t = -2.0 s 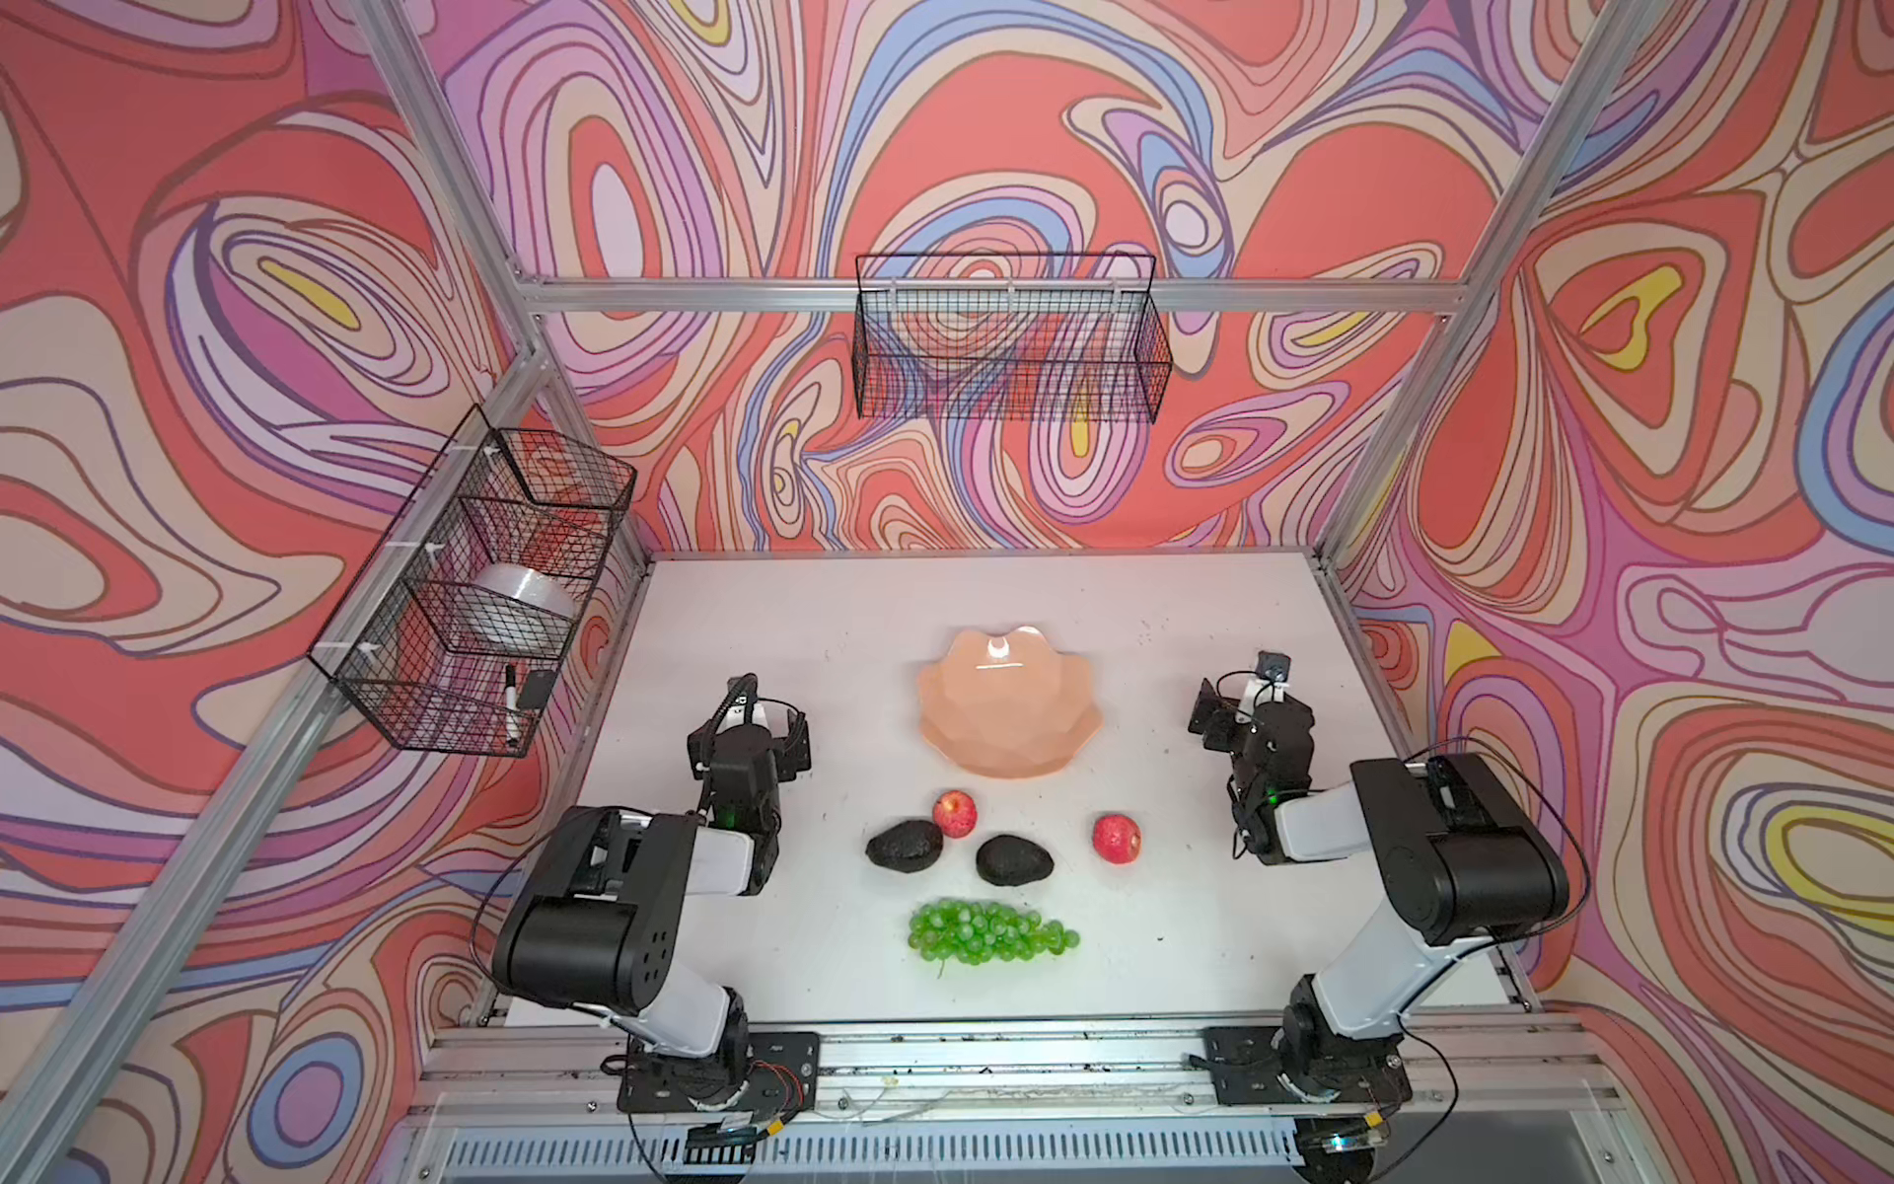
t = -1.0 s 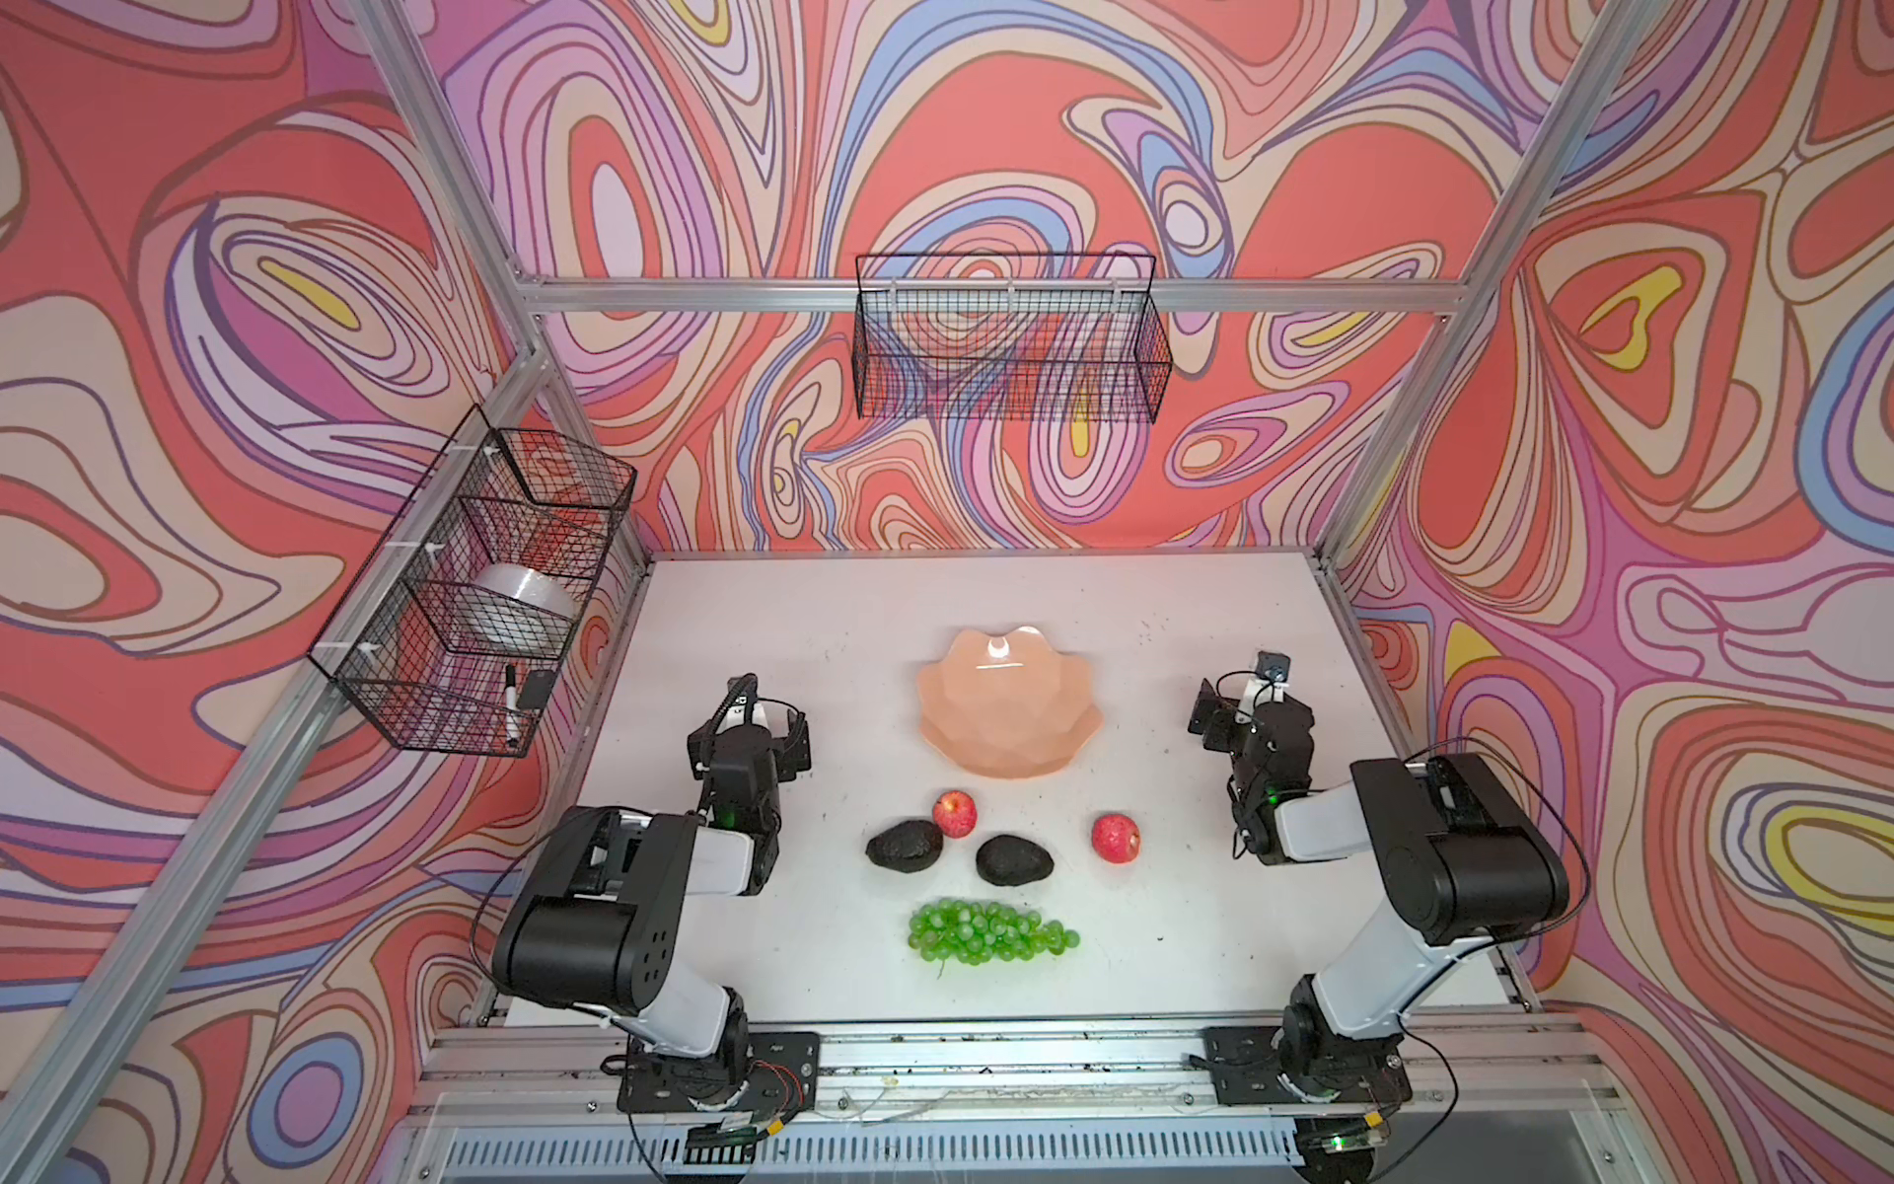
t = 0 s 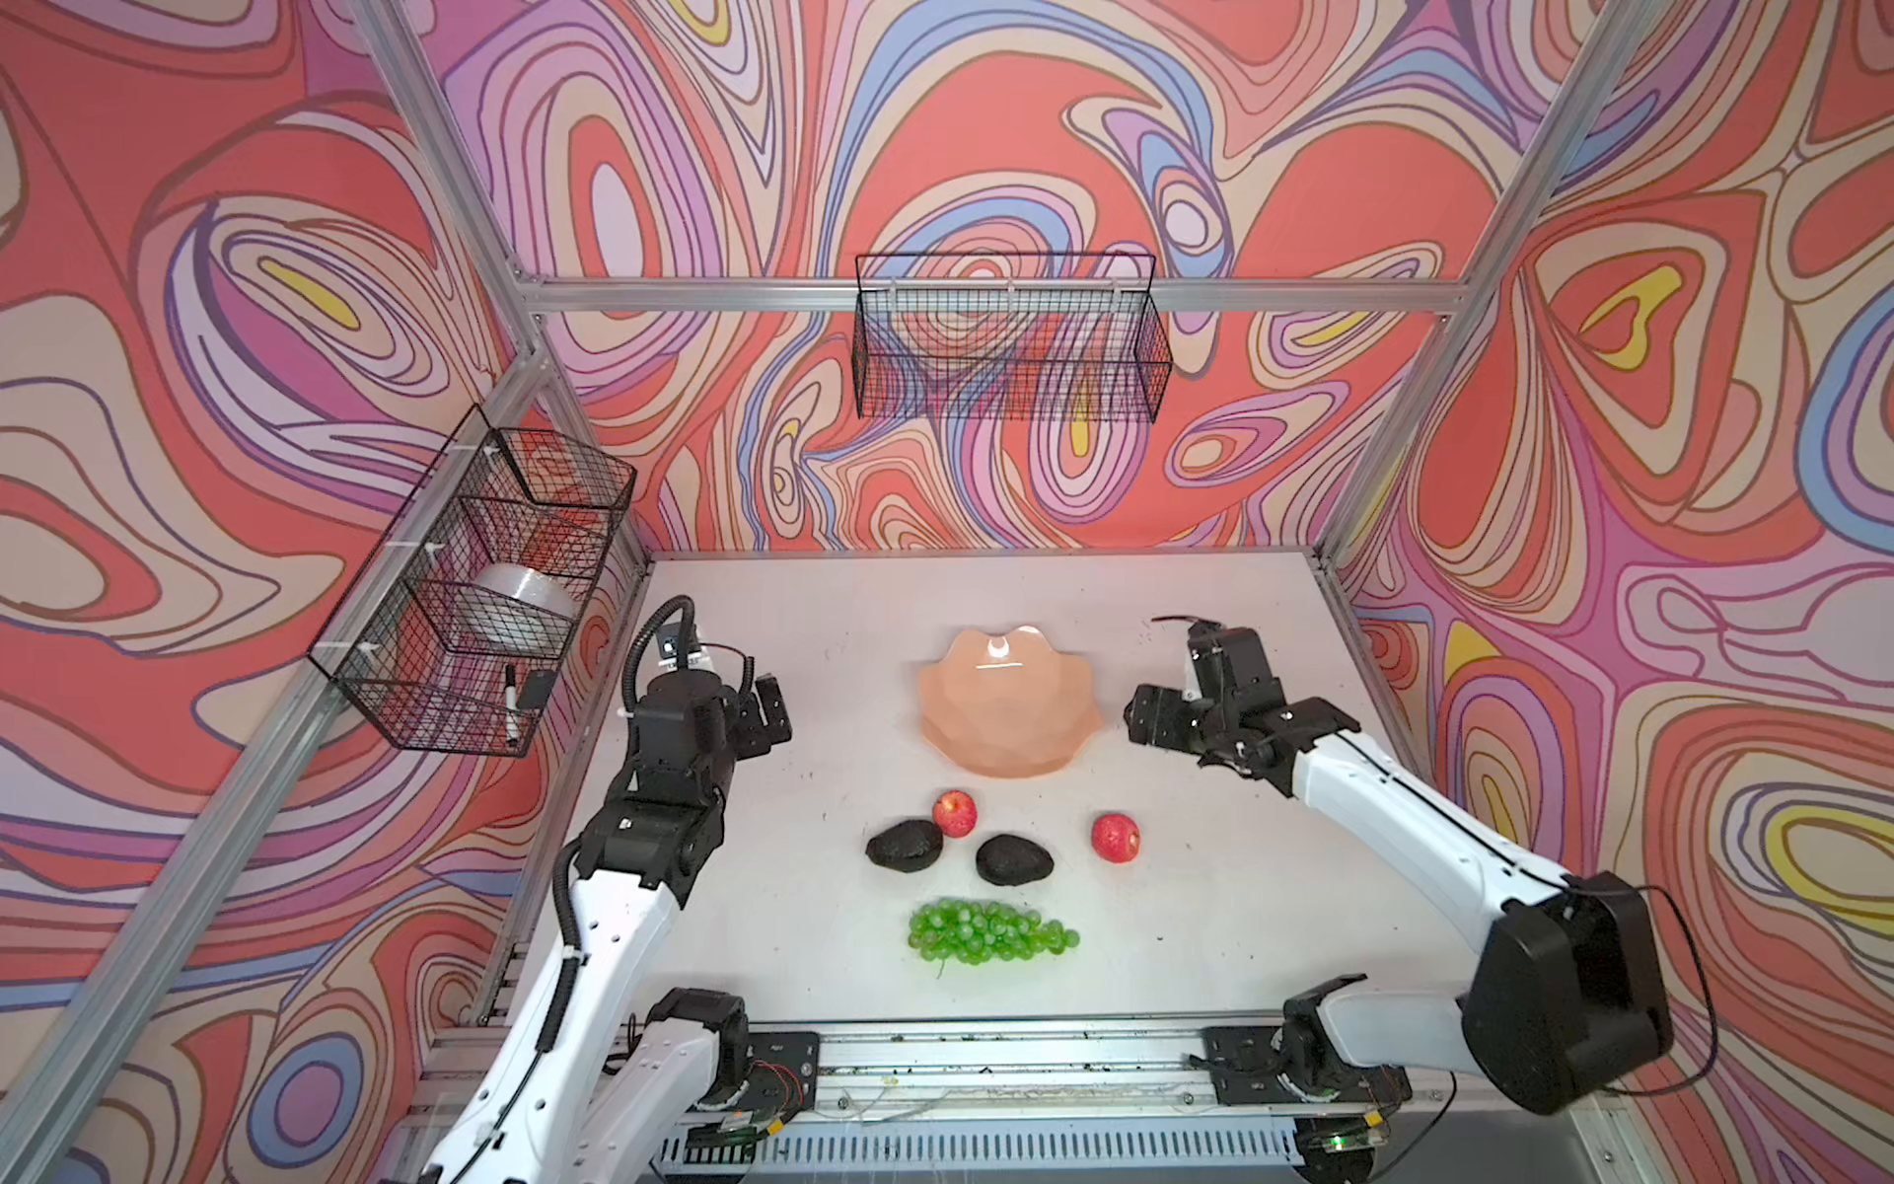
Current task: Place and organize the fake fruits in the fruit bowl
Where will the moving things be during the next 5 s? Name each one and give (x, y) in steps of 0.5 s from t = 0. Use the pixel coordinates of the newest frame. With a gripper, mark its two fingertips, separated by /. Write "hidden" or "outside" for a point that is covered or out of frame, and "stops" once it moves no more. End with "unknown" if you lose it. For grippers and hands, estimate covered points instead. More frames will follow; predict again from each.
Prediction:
red apple: (1116, 838) (1116, 838) (1127, 844) (1130, 802) hidden hidden hidden (1018, 704) stops
robot's left gripper: (684, 699)/(768, 680) (680, 715)/(766, 697) (681, 715)/(767, 697) (683, 715)/(768, 697) (681, 719)/(767, 701) (680, 720)/(766, 701) (686, 733)/(771, 715) (748, 793)/(820, 773) (836, 840)/(911, 846) (863, 834)/(936, 861) (867, 834)/(936, 857)
robot's right gripper: (1129, 713)/(1189, 725) (1113, 819)/(1177, 835) (1104, 834)/(1158, 853) (1113, 804)/(1148, 814) (1046, 675)/(1081, 678) (1001, 706)/(1034, 702) (999, 710)/(1035, 704) (986, 675)/(1044, 671) (1036, 636)/(1099, 646) (1065, 631)/(1129, 644) (1071, 637)/(1135, 650)

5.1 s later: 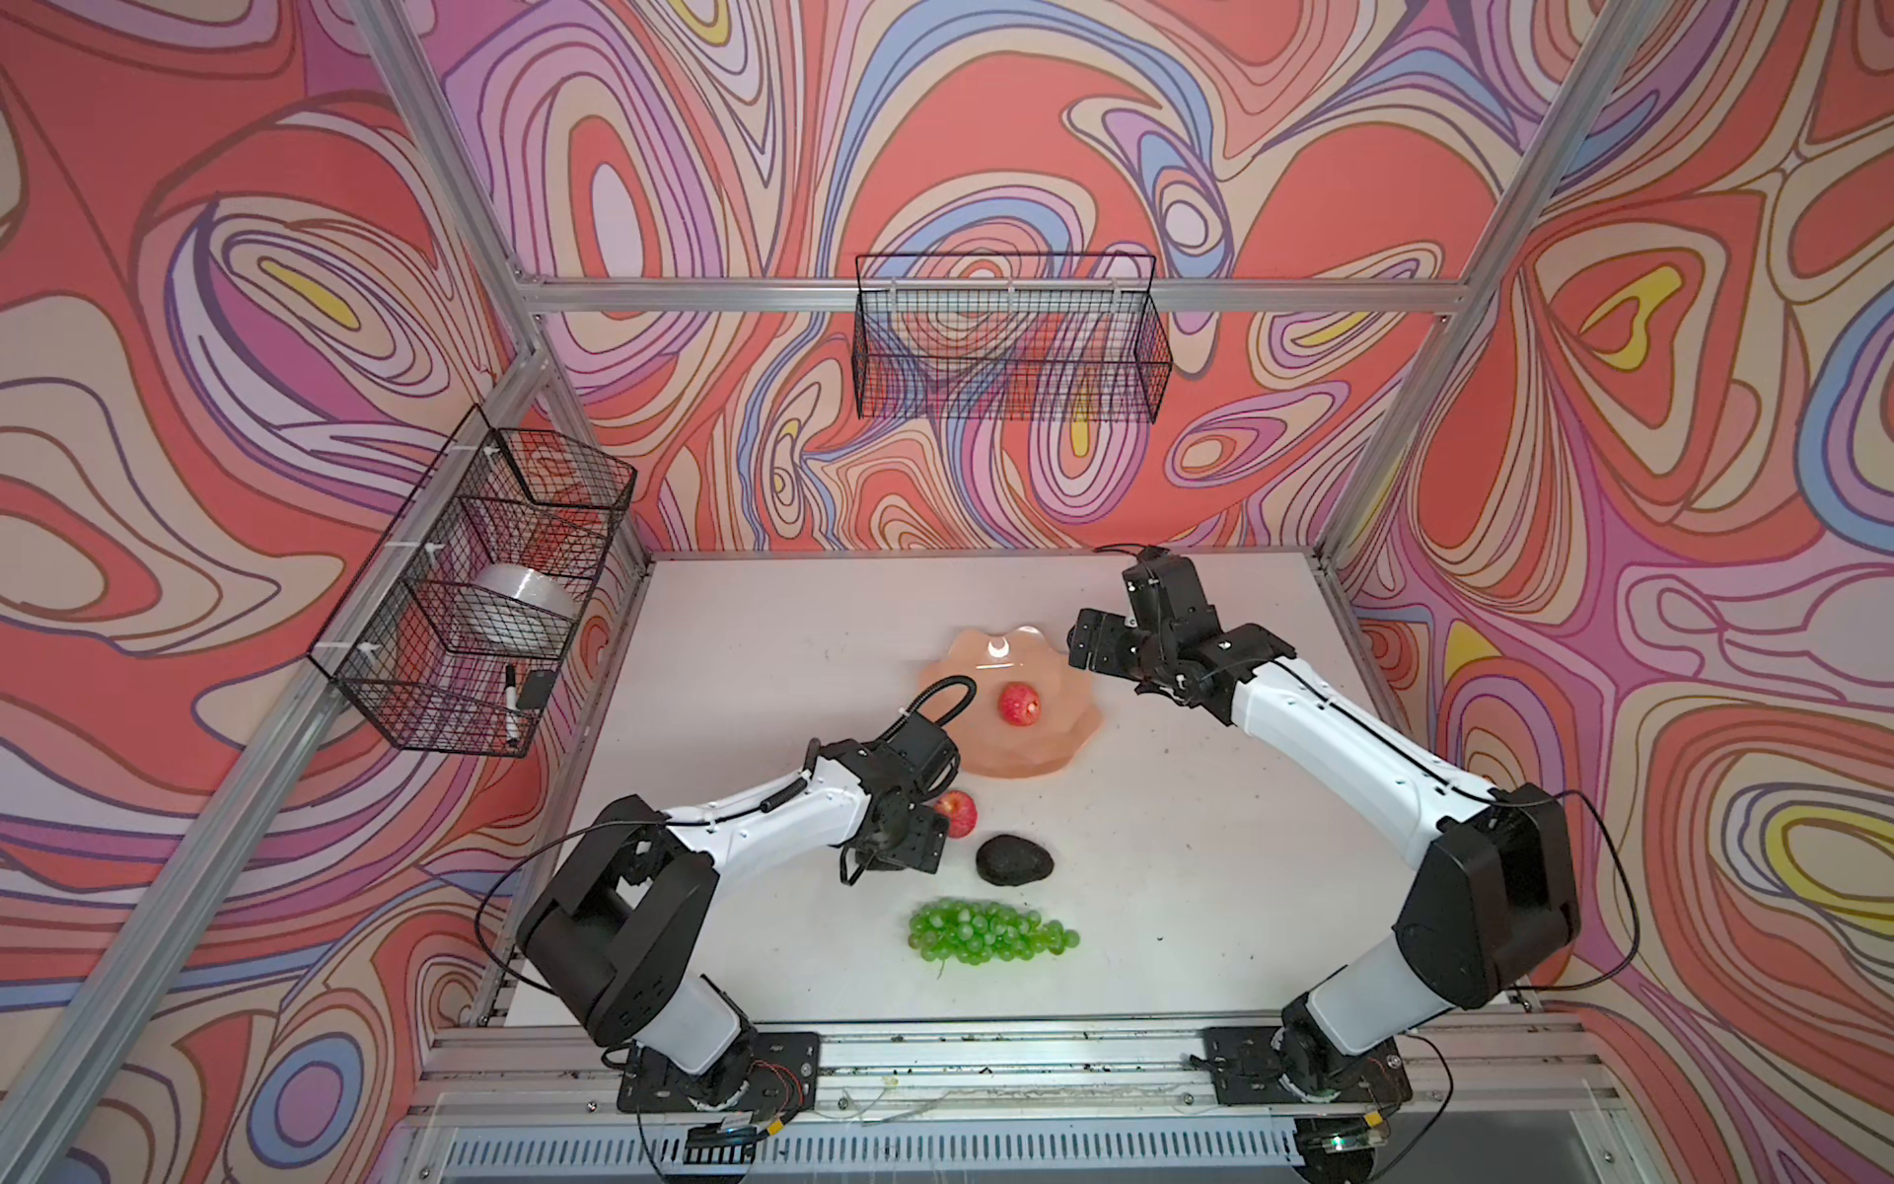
dark avocado: (906, 844) (888, 838) (919, 778) (973, 705) (978, 707) (986, 710) stops
robot's left gripper: (859, 833)/(927, 852) (867, 850)/(905, 856) (901, 746)/(945, 750) (971, 684)/(1011, 686) (968, 696)/(1007, 692) (966, 703)/(1008, 696) (959, 665)/(1015, 653) (819, 657)/(897, 633) (698, 722)/(781, 684) (660, 763)/(745, 719) (663, 775)/(746, 730)
robot's right gripper: (1071, 636)/(1134, 650) (1069, 641)/(1132, 656) (1066, 638)/(1128, 655) (1088, 658)/(1151, 676) (1098, 686)/(1161, 705) (1099, 688)/(1161, 706) (1080, 739)/(1139, 740) (1027, 856)/(1080, 828) (1005, 875)/(1053, 836) (987, 866)/(1027, 831) (1021, 845)/(1053, 824)

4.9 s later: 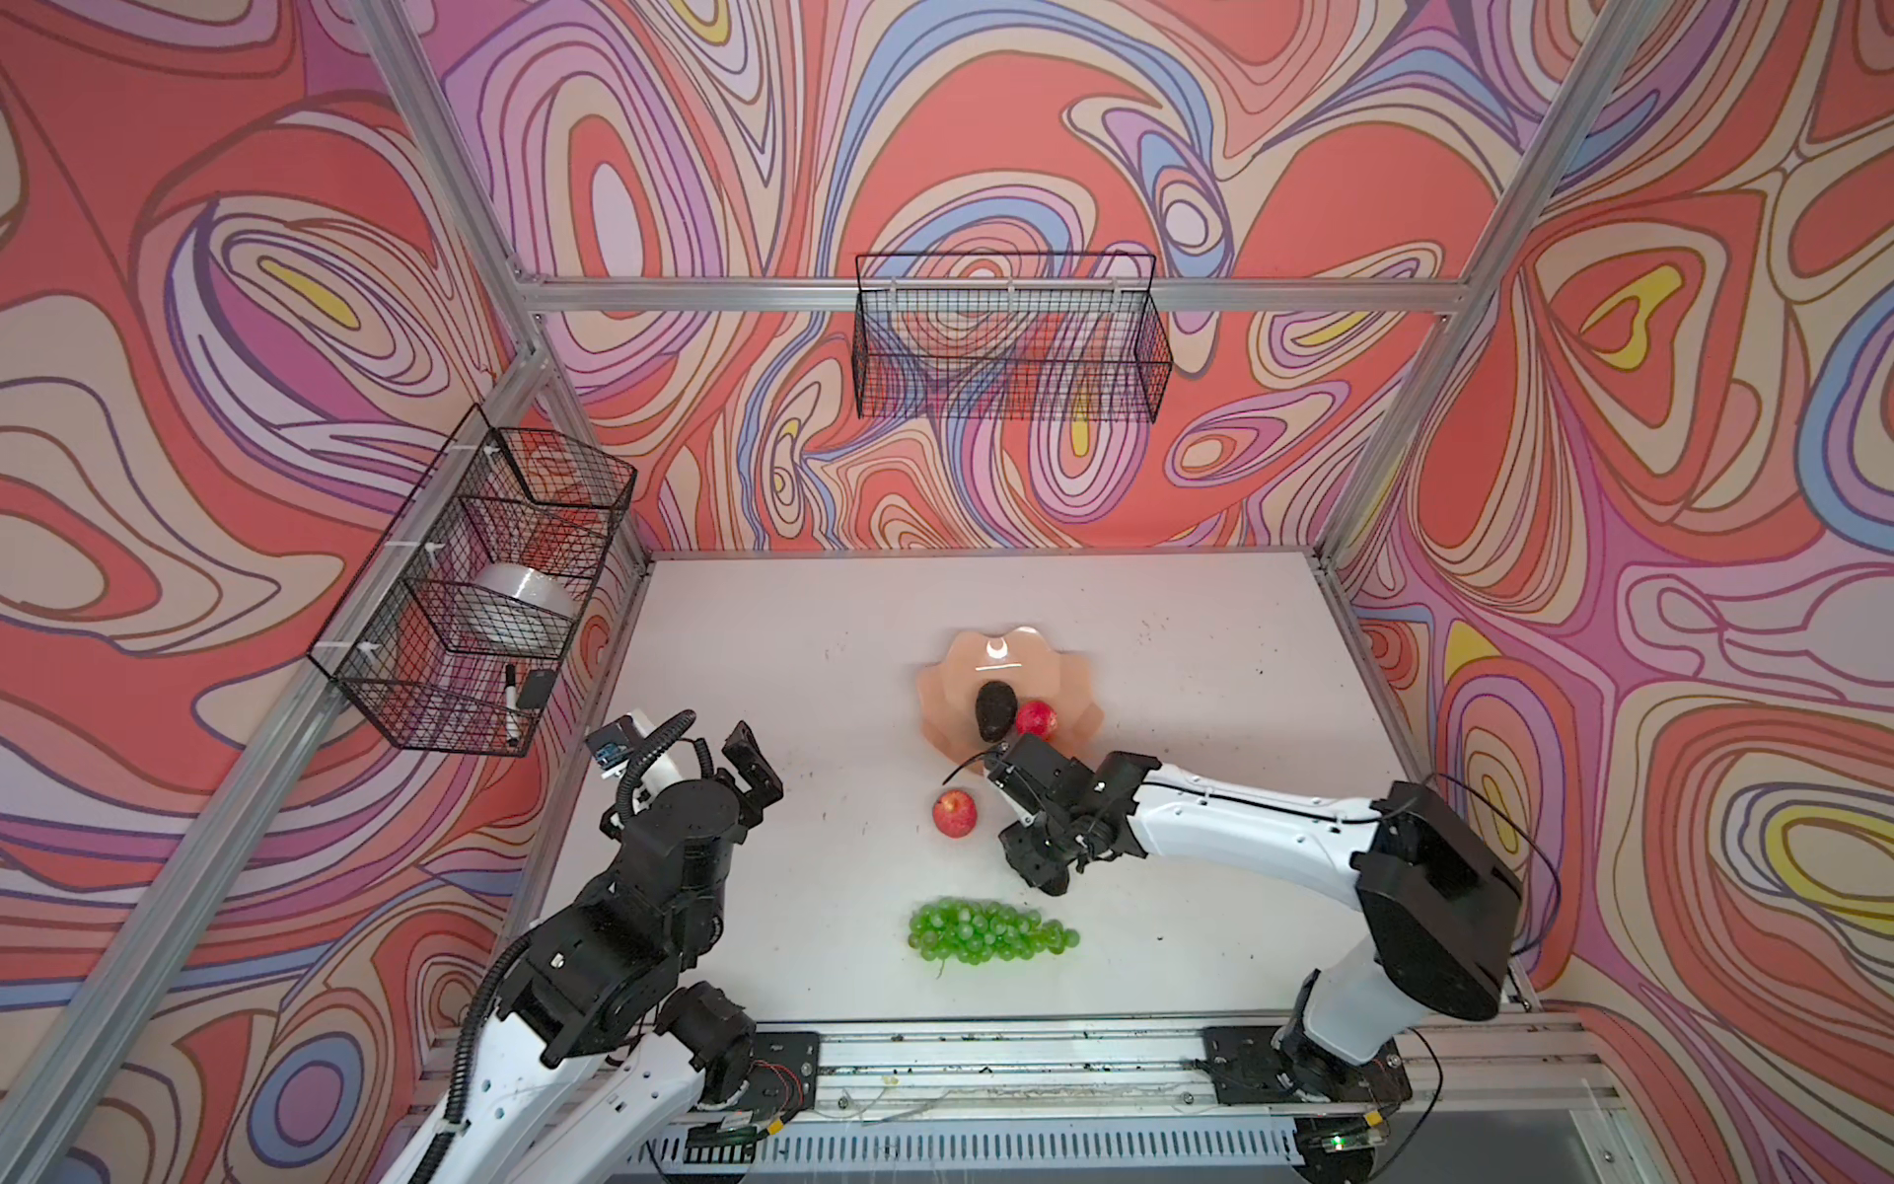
dark avocado: (1036, 864) (1012, 737) (985, 734) (998, 729) (1000, 728) (1000, 728) (1000, 728) (1000, 728) (1000, 728) (1000, 728) hidden
robot's left gripper: (660, 772)/(745, 728) (678, 781)/(760, 737) (689, 792)/(769, 751) (768, 810)/(835, 781) (887, 837)/(958, 829) (923, 823)/(996, 818) (924, 817)/(992, 811) (932, 813)/(978, 808) (927, 780)/(962, 777) (1002, 728)/(1035, 730) (1008, 744)/(1041, 747)
robot's right gripper: (1013, 860)/(1042, 840) (986, 732)/(1018, 713) (960, 735)/(986, 715) (965, 689)/(1011, 669) (1081, 635)/(1143, 645) (1100, 638)/(1163, 651) (1105, 641)/(1168, 654) (1108, 638)/(1172, 652) (1107, 638)/(1171, 652) (1116, 648)/(1179, 664) (1117, 667)/(1179, 684)

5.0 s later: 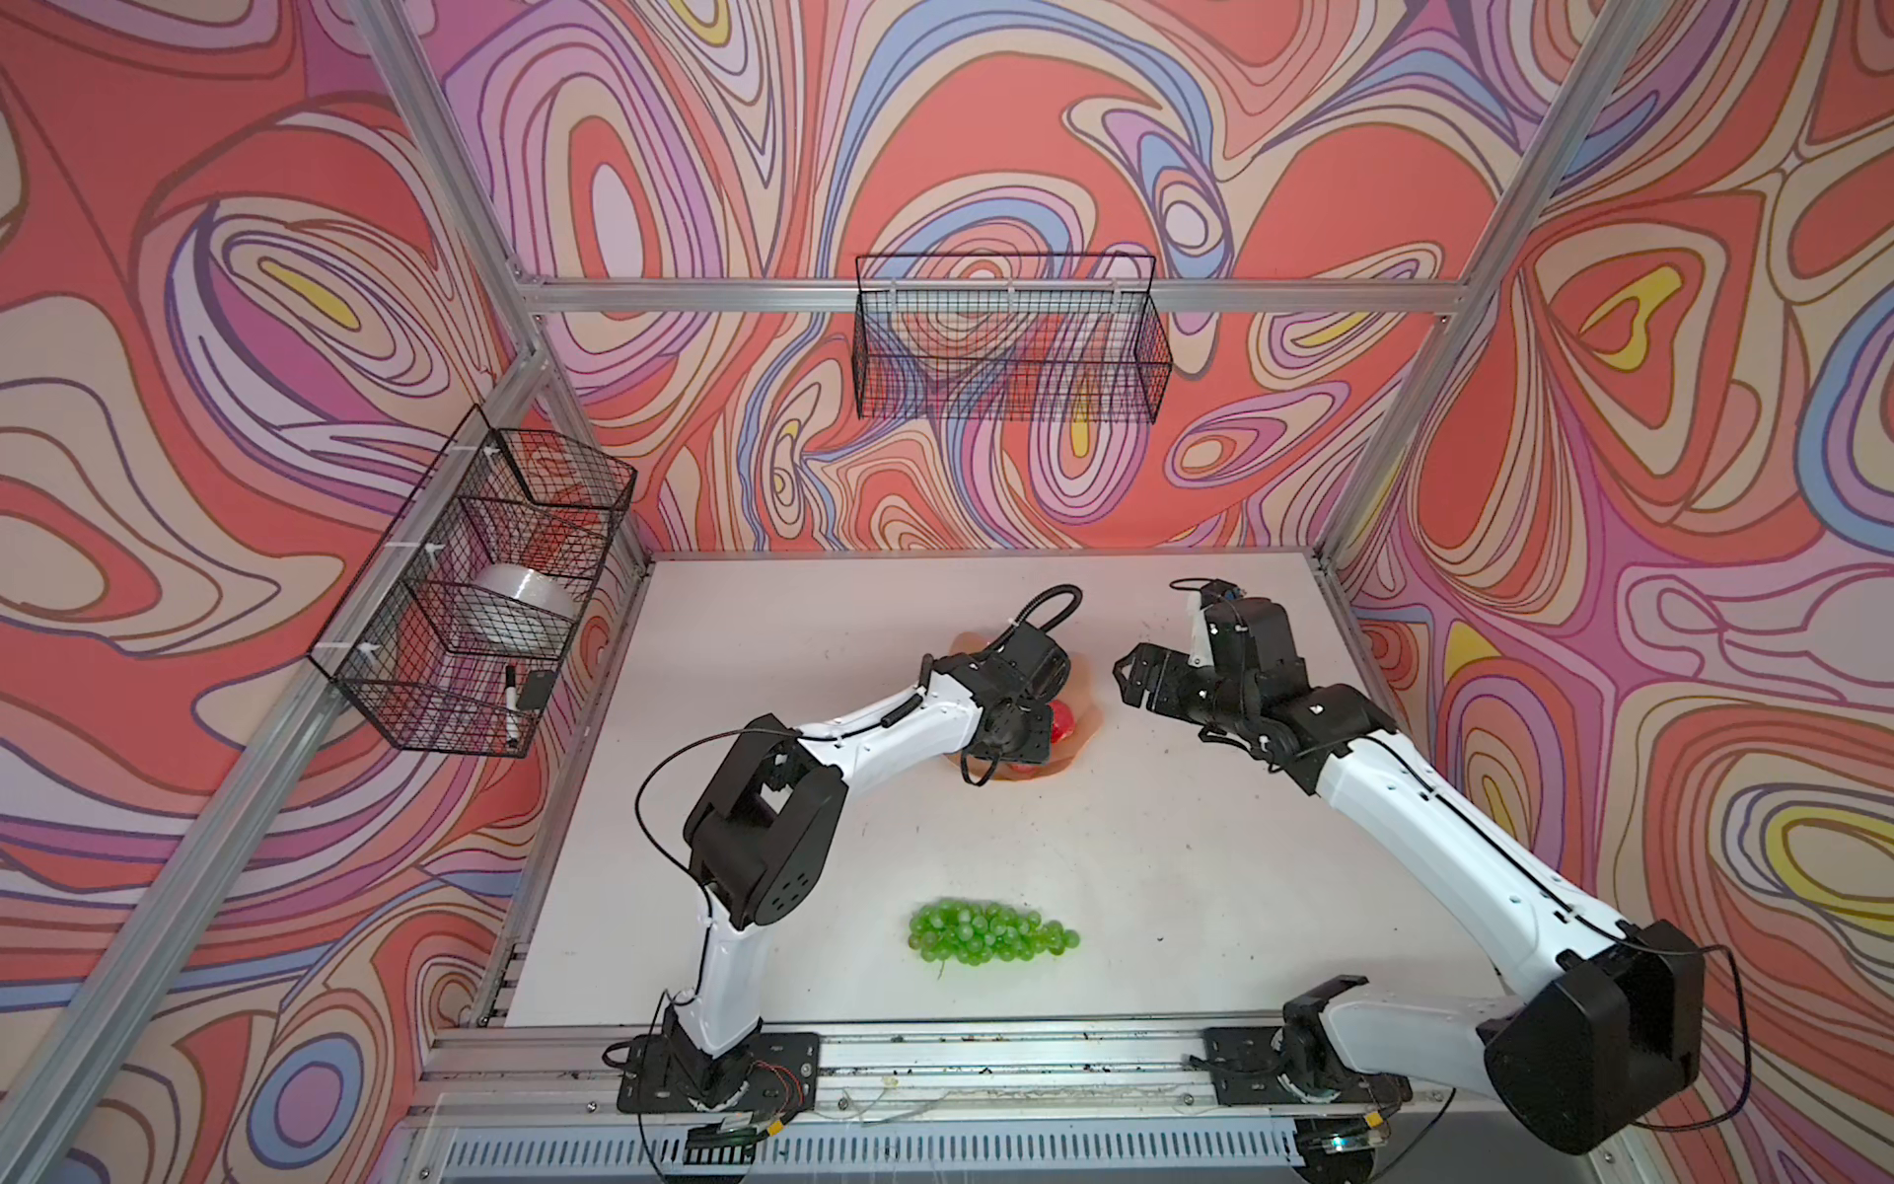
green grape bunch: (988, 932) (988, 932) (988, 932) (988, 932) (986, 922) (982, 909) (974, 839) (971, 722) stops
robot's left gripper: (1008, 744)/(1040, 747) (993, 724)/(1046, 726) (815, 651)/(894, 633) (701, 738)/(784, 702) (688, 752)/(773, 714) (685, 754)/(770, 715) (684, 754)/(769, 715) (678, 754)/(763, 715) (667, 759)/(753, 718) (666, 758)/(753, 718) (688, 757)/(772, 729)
robot's right gripper: (1117, 667)/(1179, 684) (1110, 682)/(1170, 696) (1001, 852)/(1046, 812) (962, 961)/(989, 896) (951, 956)/(975, 901) (940, 922)/(952, 903) (950, 835)/(961, 825) (965, 685)/(977, 681) (964, 694)/(978, 695) (973, 645)/(1009, 648) (1126, 620)/(1189, 622)

